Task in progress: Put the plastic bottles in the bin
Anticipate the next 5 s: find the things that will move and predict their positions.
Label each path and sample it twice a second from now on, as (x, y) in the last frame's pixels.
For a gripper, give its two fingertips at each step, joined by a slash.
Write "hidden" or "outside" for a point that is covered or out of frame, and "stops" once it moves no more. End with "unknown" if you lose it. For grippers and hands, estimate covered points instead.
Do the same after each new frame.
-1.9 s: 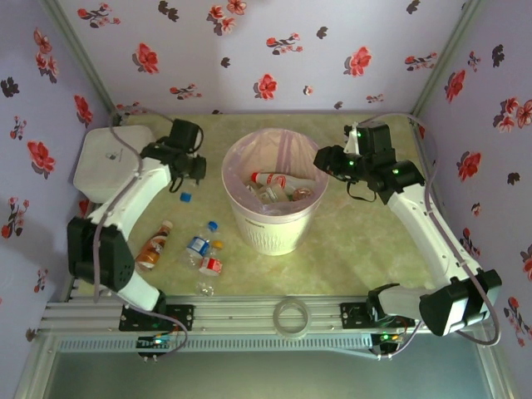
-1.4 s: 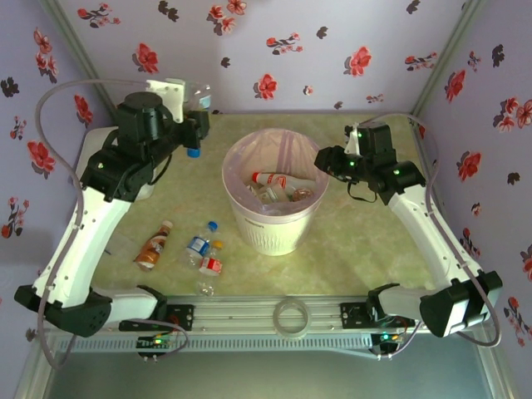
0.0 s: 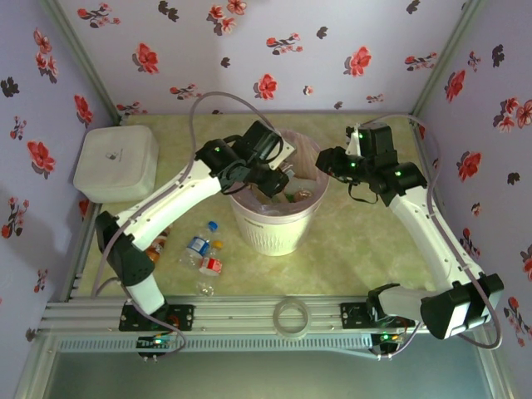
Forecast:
clear bottle with blue cap and pale label: (271, 183) (269, 188) (269, 193) stops
bottle with yellow cap and red label: (210, 268) (210, 268) (210, 268) (210, 268) (211, 268) (212, 268) (213, 267) (210, 250) (207, 233) (192, 188) (240, 128)
robot's left gripper: (272, 174)/(282, 182) (273, 177)/(283, 186) (267, 169)/(288, 186) (192, 144)/(218, 154) (190, 226)/(213, 228) (193, 267)/(214, 264) (201, 274)/(222, 270) (205, 274)/(224, 271) (207, 252)/(224, 249) (182, 201)/(200, 197) (222, 121)/(240, 124)

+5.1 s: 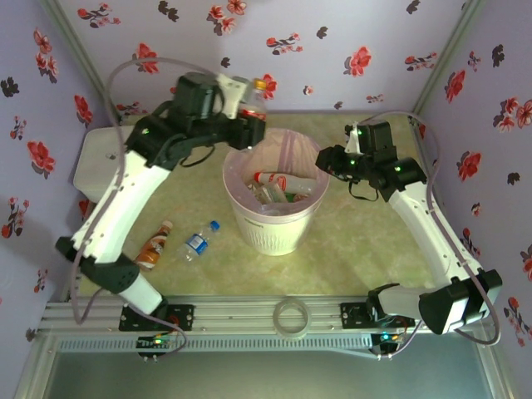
bottle with yellow cap and red label: (253, 116) (283, 158) (280, 173) (279, 180) (274, 179) (271, 178) stops
robot's left gripper: (247, 120)/(263, 126) (278, 159)/(291, 169) (272, 178)/(285, 187) (274, 183)/(286, 191) (272, 169)/(295, 186) (251, 129)/(277, 148) (178, 158)/(209, 165) (169, 222)/(200, 222) (181, 243)/(211, 241) (186, 252)/(214, 250) (186, 253)/(212, 251)

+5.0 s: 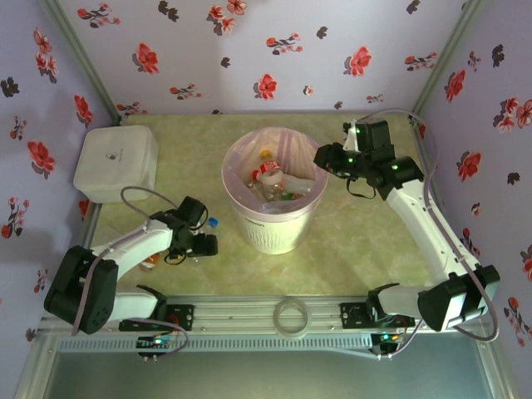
bottle with blue cap and blue label: (201, 241) (199, 239) (205, 231) (209, 202) (198, 134) (244, 120) (258, 142) (272, 165) (276, 170) (277, 164) (281, 160)
robot's left gripper: (186, 253)/(212, 251) (187, 253)/(206, 251) (193, 248)/(211, 246) (200, 220)/(218, 217) (185, 140)/(206, 139) (232, 128)/(251, 136) (258, 157)/(274, 167) (262, 178)/(277, 187) (263, 181)/(278, 191) (259, 174)/(280, 187) (228, 149)/(256, 163)

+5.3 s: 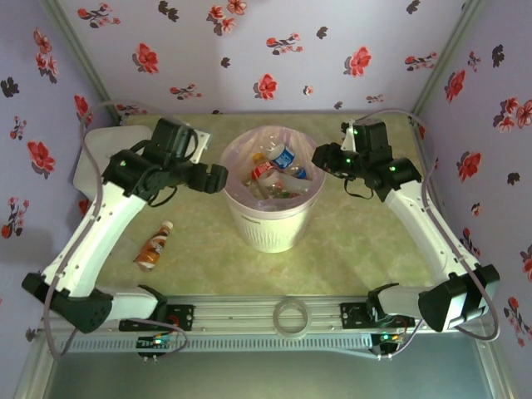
brown bottle with cream cap: (153, 247) (153, 247) (157, 246) (163, 243) (170, 241) (173, 236) (173, 226) (163, 157) (209, 124) (253, 144) (273, 169)
robot's left gripper: (191, 166)/(220, 175) (151, 204)/(182, 201) (140, 234)/(168, 224) (142, 248)/(167, 233) (159, 250)/(183, 236) (167, 248)/(184, 237) (168, 236)/(183, 227) (156, 160)/(174, 155) (194, 115)/(214, 119) (253, 147)/(265, 163) (262, 168)/(269, 184)

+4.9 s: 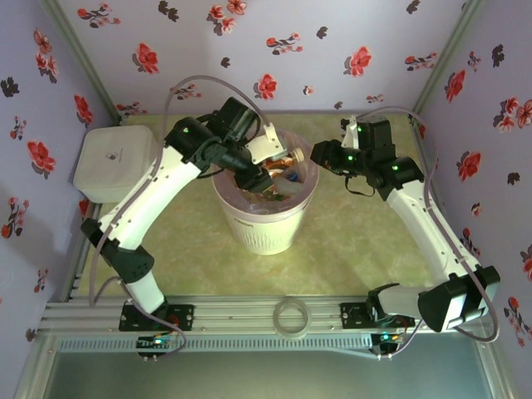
robot's left gripper: (261, 165)/(269, 181) (260, 170)/(266, 186) (260, 166)/(270, 191) (262, 155)/(274, 184) (218, 127)/(243, 153) (140, 174)/(175, 174) (134, 197)/(164, 191) (140, 190)/(169, 184) stops
robot's right gripper: (312, 153)/(318, 157) (313, 153)/(318, 156) (313, 153)/(318, 156) (312, 153)/(318, 156) (316, 135)/(333, 142) (360, 156)/(388, 169) (372, 186)/(400, 198) (372, 183)/(400, 194) (367, 183)/(395, 192) stops

